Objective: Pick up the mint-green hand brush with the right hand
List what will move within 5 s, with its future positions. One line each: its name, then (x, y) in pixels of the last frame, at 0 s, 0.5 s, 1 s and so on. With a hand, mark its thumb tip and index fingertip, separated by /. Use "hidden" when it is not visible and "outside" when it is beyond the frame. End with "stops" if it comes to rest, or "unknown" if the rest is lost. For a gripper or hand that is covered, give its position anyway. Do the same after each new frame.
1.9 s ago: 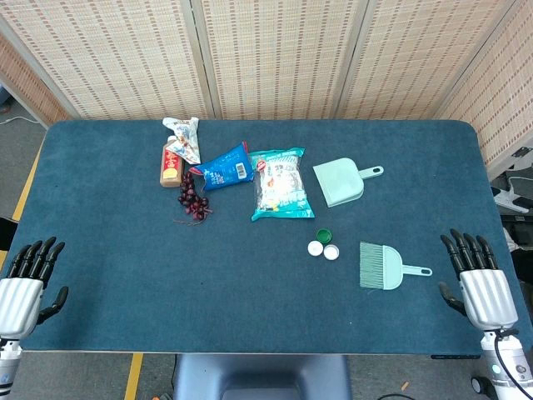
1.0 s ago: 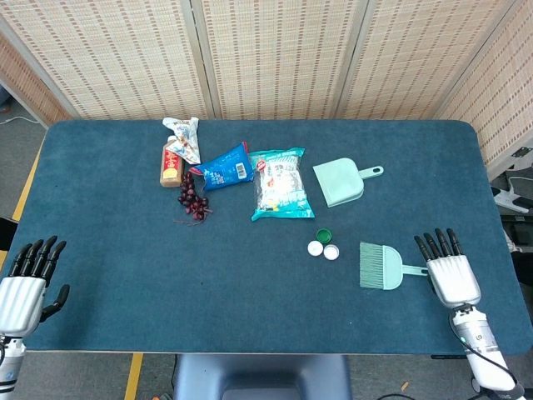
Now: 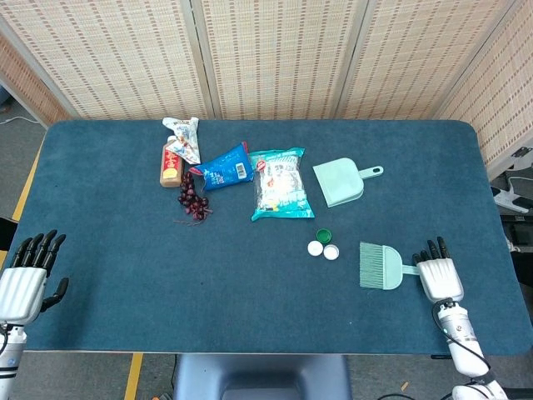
mint-green hand brush: (387, 267) (387, 267) (387, 269) (386, 265) (390, 254) (359, 239) (318, 237) (310, 239) (333, 237) (368, 233) (415, 233)
green bottle cap: (324, 236) (324, 236) (324, 236) (324, 236) (324, 236) (324, 236) hidden hidden hidden hidden (391, 212)
right robot hand: (422, 273)/(415, 255) (417, 272)/(409, 255) (416, 272)/(408, 256) (415, 269)/(408, 254) (421, 258)/(413, 242) (389, 238)/(379, 223) (352, 233)/(351, 221) (343, 238)/(344, 224) (365, 235)/(366, 223) (399, 231)/(401, 219) (447, 231)/(451, 221)

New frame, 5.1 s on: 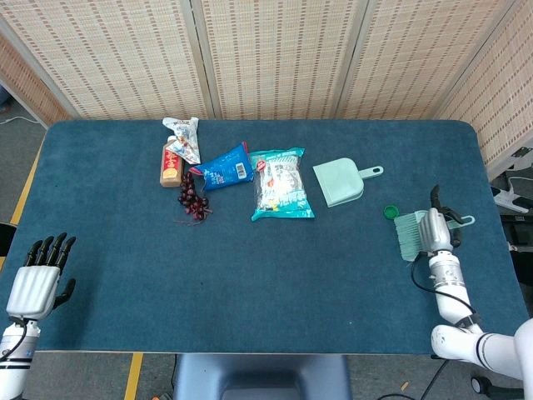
mint-green hand brush: (425, 233) (434, 227) (392, 212) (399, 213) (430, 222) (421, 230) (404, 238) (428, 239) (425, 238) (378, 254) (349, 272)
green bottle cap: (391, 212) (391, 212) hidden hidden hidden hidden (423, 215) stops
white bottle cap: hidden hidden hidden hidden (421, 243) (419, 245) hidden hidden hidden hidden (440, 237)
white bottle cap: hidden (412, 254) (412, 254) hidden (411, 254) (408, 254) hidden hidden hidden hidden (431, 247)
right robot hand: (457, 232)/(461, 222) (475, 231)/(480, 221) (428, 214)/(433, 204) (429, 214)/(435, 205) (462, 226)/(468, 217) (460, 232)/(465, 222) (445, 234)/(446, 225) (466, 234)/(467, 225) (457, 232)/(449, 223) (405, 251)/(394, 240) (374, 272)/(364, 256)

